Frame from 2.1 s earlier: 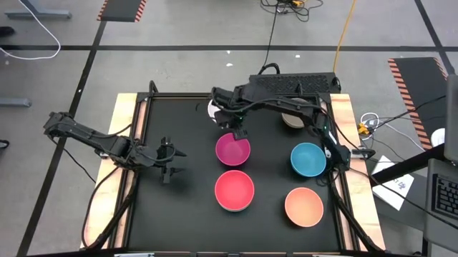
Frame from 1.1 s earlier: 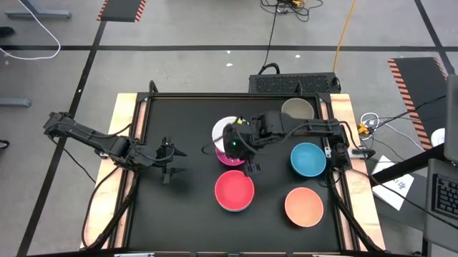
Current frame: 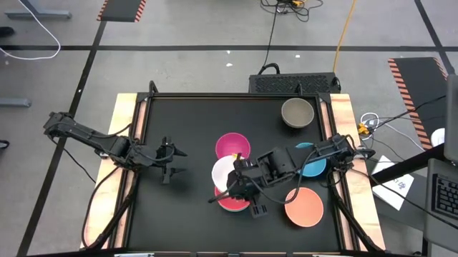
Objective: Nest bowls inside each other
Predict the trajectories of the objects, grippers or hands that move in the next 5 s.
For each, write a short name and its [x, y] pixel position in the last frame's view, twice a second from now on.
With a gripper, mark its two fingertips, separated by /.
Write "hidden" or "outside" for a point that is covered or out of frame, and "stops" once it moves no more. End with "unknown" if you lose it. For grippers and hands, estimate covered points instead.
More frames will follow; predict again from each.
white bowl: [232, 174] [233, 178] [234, 181] [235, 183] [235, 183] [235, 183] [235, 183] [235, 182] [239, 178] stops
red bowl: [234, 190] [234, 188] [235, 187] [235, 186] [235, 186] [235, 186] [235, 186] [235, 185] [239, 181] stops
teal bowl: [234, 193] [234, 191] [235, 189] [235, 188] [235, 188] [235, 188] [235, 188] [235, 187] [239, 183] stops
left gripper: [188, 156]/[186, 169] [187, 158]/[185, 172] [187, 161]/[183, 175] [187, 164]/[182, 178] stops
right gripper: [230, 185]/[230, 188] [229, 188]/[230, 191] [229, 192]/[229, 194] [228, 194]/[229, 197] [228, 191]/[230, 196] [231, 188]/[234, 199] [232, 188]/[234, 200] [231, 188]/[233, 198] stops

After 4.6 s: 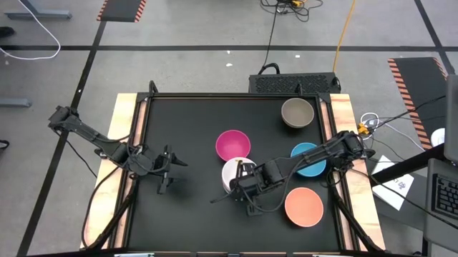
right gripper: [233, 188]/[235, 195] [231, 178]/[235, 191] [233, 145]/[239, 161] [239, 121]/[240, 134] [234, 116]/[240, 125] [230, 119]/[239, 127] [228, 122]/[238, 130] [226, 126]/[236, 133] [225, 128]/[235, 134] [225, 122]/[235, 129] [228, 117]/[237, 126]

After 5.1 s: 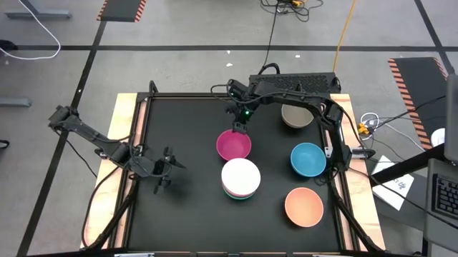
magenta bowl: [233, 146] [235, 143] [236, 139] [236, 141] [235, 142] [235, 143] [239, 146] [236, 141] [241, 143] [244, 151] [242, 161]
right gripper: [229, 117]/[238, 126] [233, 126]/[236, 131] [234, 122]/[236, 126] [233, 122]/[237, 126] [232, 121]/[238, 127] [232, 122]/[239, 129] [235, 130]/[239, 133] [235, 124]/[237, 127] [239, 124]/[241, 127] [242, 130]/[243, 134] [239, 140]/[241, 144]

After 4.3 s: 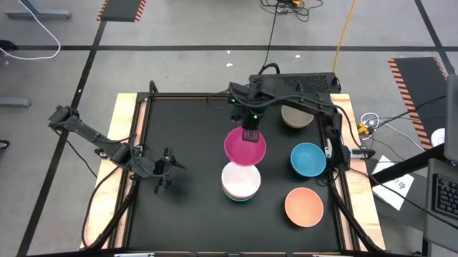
magenta bowl: [245, 146] [243, 157] [240, 167] [238, 178] stops
left gripper: [186, 168]/[181, 183] [186, 170]/[180, 185] [186, 172]/[179, 188] [185, 174]/[177, 190] [188, 159]/[184, 175] [191, 143]/[191, 160] [182, 113]/[185, 129] [215, 94]/[216, 109] [224, 79]/[224, 92] [233, 64]/[232, 76] [237, 60]/[237, 71]
right gripper: [243, 126]/[244, 129] [240, 136]/[242, 140] [237, 146]/[239, 151] [235, 156]/[237, 161] [233, 152]/[233, 162] [230, 147]/[229, 163] [233, 156]/[235, 173] [246, 168]/[246, 187] [263, 169]/[263, 189] [281, 170]/[280, 191] [280, 165]/[278, 184]

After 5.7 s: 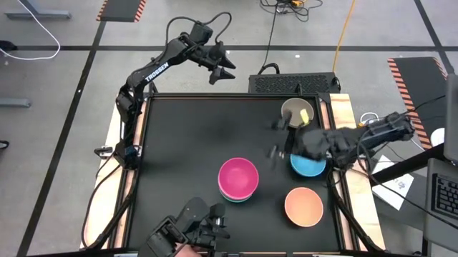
left gripper: [236, 68]/[235, 78] [233, 68]/[233, 78] [232, 69]/[231, 79] [230, 68]/[231, 78] [229, 65]/[231, 74] [230, 71]/[233, 79] [237, 74]/[236, 85] [254, 87]/[253, 98] [266, 97]/[264, 102] [253, 77]/[250, 85] [236, 91]/[232, 102]
right gripper: [273, 126]/[268, 151] [280, 120]/[276, 133] [291, 120]/[285, 131] [299, 120]/[292, 131] [296, 125]/[291, 135] [295, 127]/[291, 138] [295, 128]/[291, 141] [295, 128]/[291, 141] [293, 130]/[289, 142] [292, 122]/[286, 132] [290, 110]/[284, 118]

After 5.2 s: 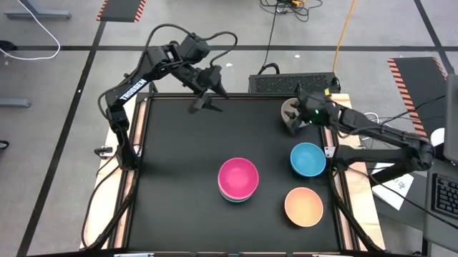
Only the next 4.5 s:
grey bowl: [297, 113] [297, 113] [297, 113] [297, 113] [297, 113] [297, 113] [293, 112] [275, 118] [253, 142] [248, 156]
left gripper: [228, 98]/[223, 111] [219, 98]/[213, 113] [214, 98]/[207, 112] stops
right gripper: [288, 104]/[283, 112] [292, 104]/[287, 113] [290, 105]/[284, 117] [289, 106]/[283, 118] [288, 109]/[281, 120] [287, 113]/[281, 120] [283, 117]/[280, 120] [271, 126]/[269, 129] [256, 152]/[255, 155] [253, 168]/[252, 171]

